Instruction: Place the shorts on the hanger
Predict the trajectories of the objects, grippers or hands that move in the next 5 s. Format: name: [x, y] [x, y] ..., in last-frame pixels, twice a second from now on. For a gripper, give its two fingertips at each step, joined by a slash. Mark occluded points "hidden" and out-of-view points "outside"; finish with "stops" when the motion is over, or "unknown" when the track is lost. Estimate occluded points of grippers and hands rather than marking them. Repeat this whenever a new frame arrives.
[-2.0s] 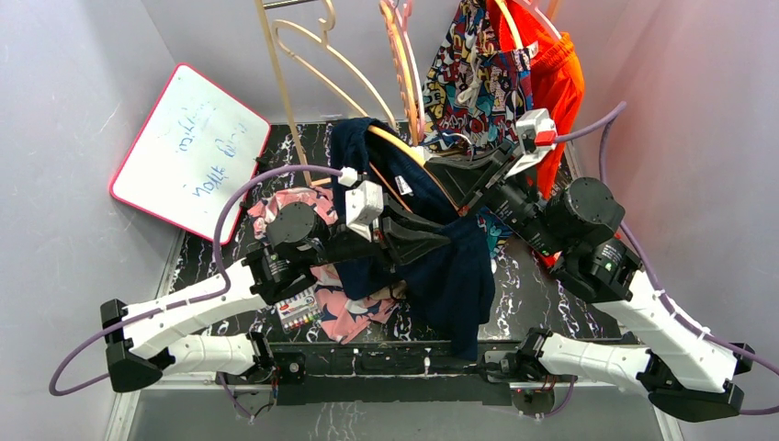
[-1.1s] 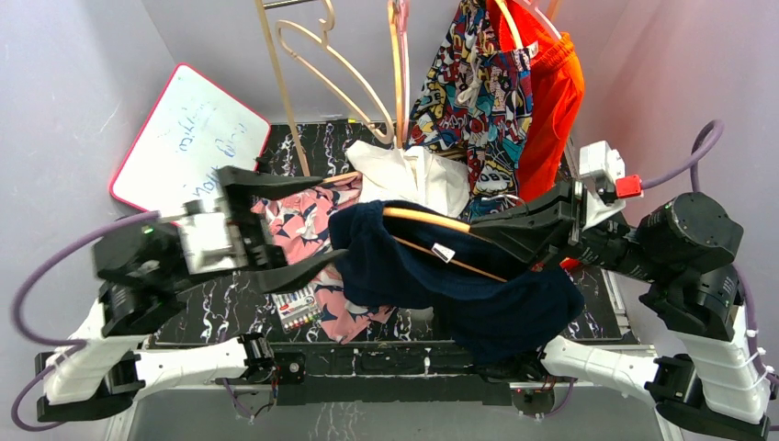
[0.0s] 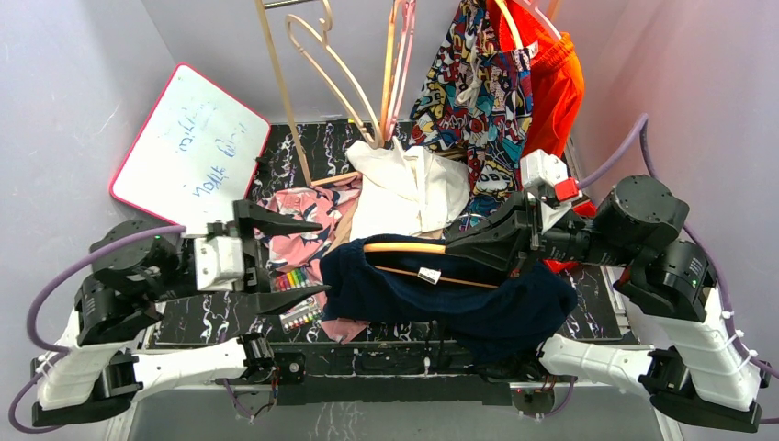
navy blue shorts: [453, 292] [453, 294] [453, 294] [449, 294] [444, 291] [439, 283] [431, 283] [434, 287] [445, 295] stops
wooden hanger with metal hook: [443, 256] [443, 259] [444, 261] [441, 261] [439, 252] [437, 235] [421, 238] [427, 245] [437, 256] stops
robot's left gripper: [325, 226]/[334, 282] [377, 254]/[379, 268] [394, 248]/[395, 270] [393, 244]/[395, 270] [414, 238]/[415, 272] [312, 187]/[333, 256] [400, 201]/[407, 261] [405, 235]/[405, 266] [415, 250]/[416, 258] stops
robot's right gripper: [446, 243]/[446, 243] [444, 246]/[444, 246] [444, 247]/[444, 247] [438, 244]/[438, 244] [426, 242]/[426, 242] [435, 208]/[435, 208] [414, 224]/[414, 224] [423, 230]/[423, 230] [433, 246]/[433, 236] [435, 255]/[439, 230] [436, 248]/[439, 237]

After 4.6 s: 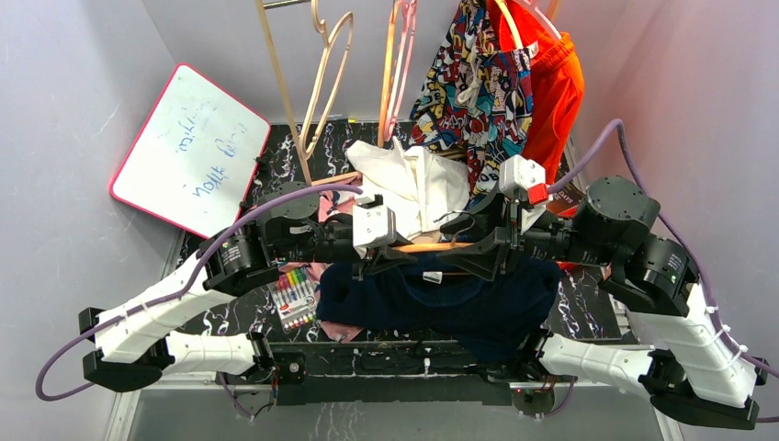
navy blue shorts: [443, 296] [441, 297] [440, 297] [441, 298] [453, 254] [486, 232] [468, 241] [450, 234] [448, 190] [448, 149] [443, 127]
wooden hanger with metal hook: [438, 255] [436, 256] [433, 257] [436, 262] [467, 193] [478, 166] [477, 177] [462, 161] [475, 99] [471, 67] [460, 47]
robot's left gripper: [417, 249]/[417, 257] [411, 249]/[411, 257] [409, 251]/[409, 259] [408, 237]/[411, 264] [325, 173]/[352, 235] [320, 193]/[349, 246] [315, 199]/[347, 246] [322, 219]/[353, 260] [325, 234]/[355, 270] [323, 239]/[354, 272] [327, 243]/[357, 274]
robot's right gripper: [434, 254]/[438, 229] [437, 248]/[440, 236] [430, 256]/[432, 242] [427, 251]/[427, 249] [470, 162]/[471, 160] [468, 153]/[469, 151] [471, 167]/[473, 166] [447, 136]/[449, 135] [473, 75]/[475, 74] [470, 44]/[472, 44] [460, 31]/[461, 31]

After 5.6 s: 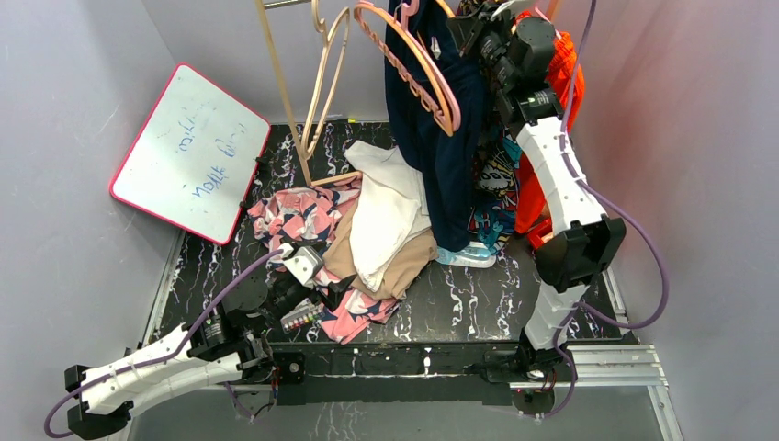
navy blue shorts: [439, 107] [436, 105] [431, 91] [427, 79] [425, 77] [435, 83] [454, 100] [453, 105] stops
wooden hanger with metal hook: [448, 27] [445, 23] [442, 12] [439, 6] [439, 7] [442, 12] [449, 21] stops
robot's right gripper: [453, 18]/[454, 18] [451, 14]/[452, 14] outside outside outside outside outside [457, 13]/[480, 10] [465, 56]/[481, 54] [476, 69]/[482, 68] [472, 79]/[495, 75]

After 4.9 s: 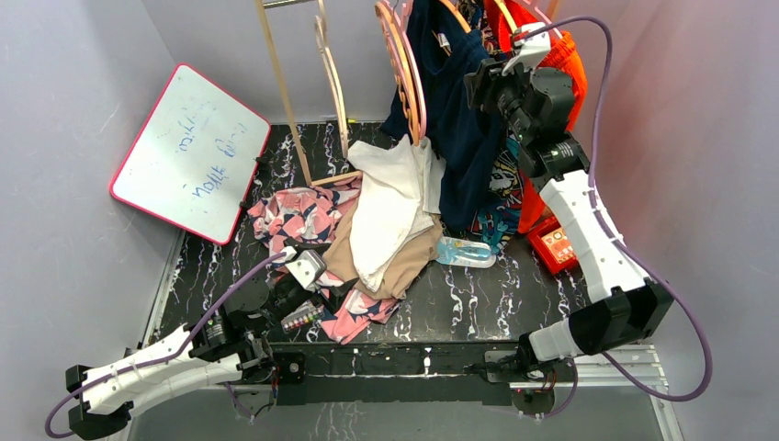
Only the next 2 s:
robot's right gripper: [467, 75]/[492, 71] [467, 73]/[475, 72] [477, 74]/[483, 73] [476, 79]/[500, 77] [513, 117]/[551, 123]

